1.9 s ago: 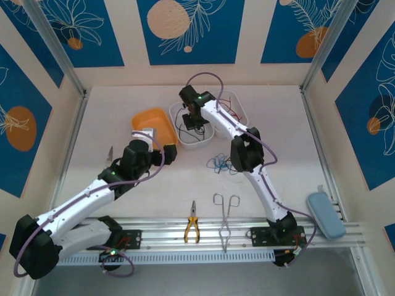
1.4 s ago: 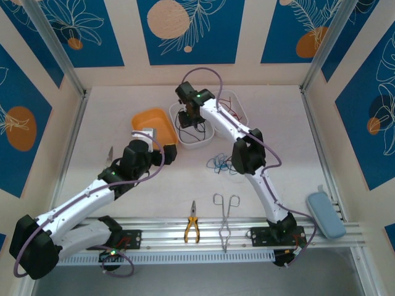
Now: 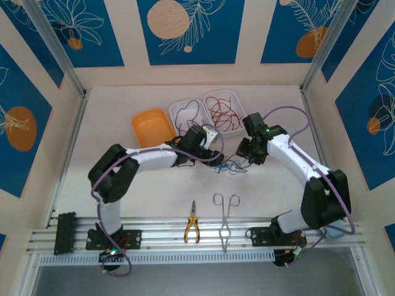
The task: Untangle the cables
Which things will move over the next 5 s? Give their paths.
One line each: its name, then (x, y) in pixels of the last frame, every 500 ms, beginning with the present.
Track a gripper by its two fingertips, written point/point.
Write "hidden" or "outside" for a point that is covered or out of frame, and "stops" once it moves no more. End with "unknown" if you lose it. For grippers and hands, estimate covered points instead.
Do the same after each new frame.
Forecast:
black cable: (238, 163) (238, 163) (239, 164) (242, 165) (248, 161) (241, 136) (212, 112) (201, 114) (196, 122) (193, 126) (192, 128)
blue cable: (225, 165) (225, 165) (226, 167) (220, 169) (207, 176) (197, 172) stops
blue cable: (219, 163) (219, 163) (219, 167) (211, 170) (197, 176) (189, 174) stops
robot's left gripper: (210, 152)/(222, 158) (217, 160)/(221, 162) (220, 162)/(220, 163) (210, 165)/(210, 165) (192, 169)/(192, 170) (181, 165)/(181, 165) (182, 165)/(183, 165) stops
robot's right gripper: (242, 155)/(252, 159) (234, 151)/(244, 155) (231, 155)/(239, 158) (239, 157)/(239, 157) (245, 149)/(245, 149) (235, 122)/(235, 122) (201, 93)/(202, 93) (185, 103)/(185, 103) (185, 116)/(185, 116) (186, 124)/(186, 124) (183, 121)/(183, 121)

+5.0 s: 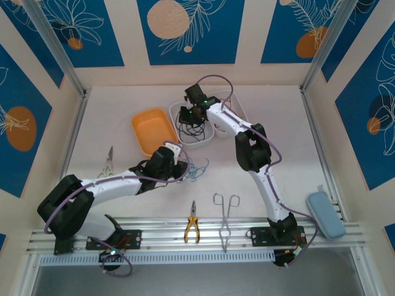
blue cable: (196, 170) (196, 170) (196, 169) (195, 170) (195, 172) (194, 171) (194, 167) (195, 160) (198, 156) (200, 155) (213, 151)
blue cable: (189, 171) (189, 171) (188, 170) (188, 171) (188, 172) (186, 172) (179, 170) (169, 164) (158, 158) (156, 157) (169, 163)
robot's left gripper: (186, 165)/(186, 165) (186, 165)/(186, 165) (186, 162)/(187, 162) (187, 160)/(187, 161) (184, 167)/(184, 167) (184, 166)/(184, 166) (177, 163)/(177, 163) (162, 157)/(163, 157) (149, 151)/(150, 151) (149, 151)/(150, 151) (164, 163)/(165, 163)
robot's right gripper: (183, 121)/(183, 121) (183, 116)/(189, 117) (194, 121)/(202, 122) (214, 156)/(223, 158) (202, 162)/(211, 163) (205, 164)/(211, 165) (216, 165)/(216, 165) (243, 166)/(243, 166) (259, 164)/(259, 164) (260, 163)/(260, 163) (276, 139)/(277, 139)

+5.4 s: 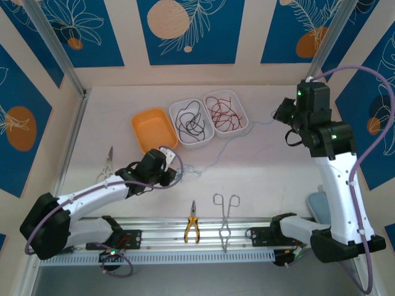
blue cable: (227, 146) (237, 143) (248, 139) (246, 139) (245, 143) (238, 143) (222, 148) (217, 148) (214, 146) (203, 131) (182, 114)
blue cable: (185, 171) (217, 166) (249, 160) (249, 160) (249, 160) (242, 163) (227, 167) (223, 167) (222, 167) (219, 161) (213, 154)
robot's left gripper: (169, 170)/(173, 172) (171, 166)/(183, 172) (204, 117)/(218, 130) (232, 130)/(240, 144) (246, 122)/(252, 131) (242, 121)/(242, 121) (232, 126)/(233, 126) (228, 125)/(228, 126) (223, 124)/(223, 125) (203, 99)/(203, 100) (159, 66)/(160, 66)
robot's right gripper: (288, 106)/(288, 107) (270, 80)/(270, 80) (254, 81)/(254, 81) (247, 82)/(247, 82) (250, 87)/(250, 87) (270, 113)/(279, 117) (254, 156)/(262, 162) (237, 167)/(245, 171) (235, 170)/(241, 173) (239, 172)/(241, 173) (240, 172)/(240, 172)

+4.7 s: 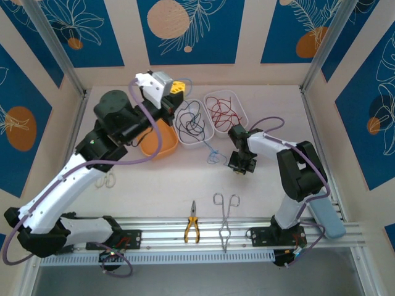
blue cable: (197, 123) (172, 107) (117, 94) (129, 101) (140, 123) (145, 128) (149, 132) (152, 135) (156, 139) stops
blue cable: (218, 158) (210, 151) (244, 161) (250, 158) (250, 157) (249, 157) (248, 153) (247, 149) (246, 145) (234, 140) (231, 136)
robot's left gripper: (183, 84)/(184, 85) (142, 53)/(143, 54) (99, 43)/(100, 44) (120, 58)/(121, 59) (135, 84)/(136, 84) (147, 100)/(148, 100) (158, 119)/(158, 119) (154, 128)/(159, 126) (163, 124)/(172, 124) (196, 143)/(202, 145) (209, 157)/(214, 161)
robot's right gripper: (240, 172)/(240, 172) (242, 172)/(242, 172) (270, 165)/(270, 165) (268, 153)/(268, 153) (267, 147)/(267, 147) (265, 147)/(265, 147) (264, 146)/(264, 146) (265, 141)/(265, 141) (259, 126)/(259, 126) (247, 114)/(247, 114) (246, 110)/(246, 110)

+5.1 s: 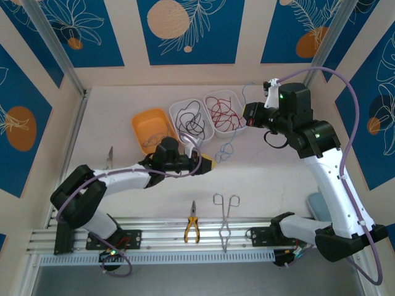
blue cable: (231, 135) (231, 135) (233, 136) (230, 137) (231, 137) (230, 137) (231, 136) (232, 131) (218, 127) (185, 121) (162, 123)
robot's left gripper: (211, 160)/(215, 163) (215, 159)/(218, 161) (219, 155)/(222, 157) (213, 152)/(216, 154) (213, 157)/(217, 161) (215, 158)/(218, 161) (219, 157)/(221, 159) (202, 151)/(202, 151) (163, 129)/(163, 129) (139, 123)/(139, 123) (140, 124)/(140, 124)
robot's right gripper: (245, 109)/(245, 109) (243, 109)/(243, 109) (243, 109)/(243, 109) (243, 109)/(243, 109) (242, 109)/(242, 109) (242, 109)/(242, 109) (241, 109)/(241, 109) (261, 111)/(261, 111) (274, 119)/(274, 119) (226, 119)/(226, 119) (172, 117)/(172, 117)

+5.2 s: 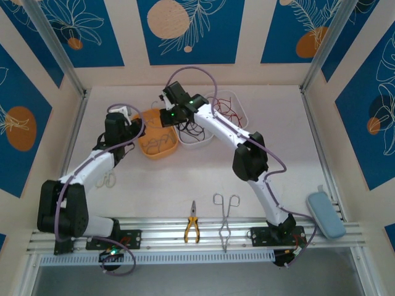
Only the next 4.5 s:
blue cable: (154, 124) (155, 136) (157, 140) stops
robot's left gripper: (141, 122)/(142, 122) (144, 128)/(145, 127) (140, 126)/(146, 124) (117, 119)/(137, 112) (94, 150)/(117, 142) (94, 155)/(117, 150) (102, 147)/(125, 146) (117, 146)/(137, 147) (117, 140)/(138, 140) (121, 139)/(142, 141)
robot's right gripper: (164, 121)/(164, 121) (162, 134)/(163, 134) (161, 134)/(167, 132) (183, 128)/(192, 126) (232, 139)/(253, 140) (253, 145)/(276, 146) (255, 142)/(276, 144) (253, 139)/(274, 139) (251, 138)/(271, 137) (249, 137)/(268, 136)

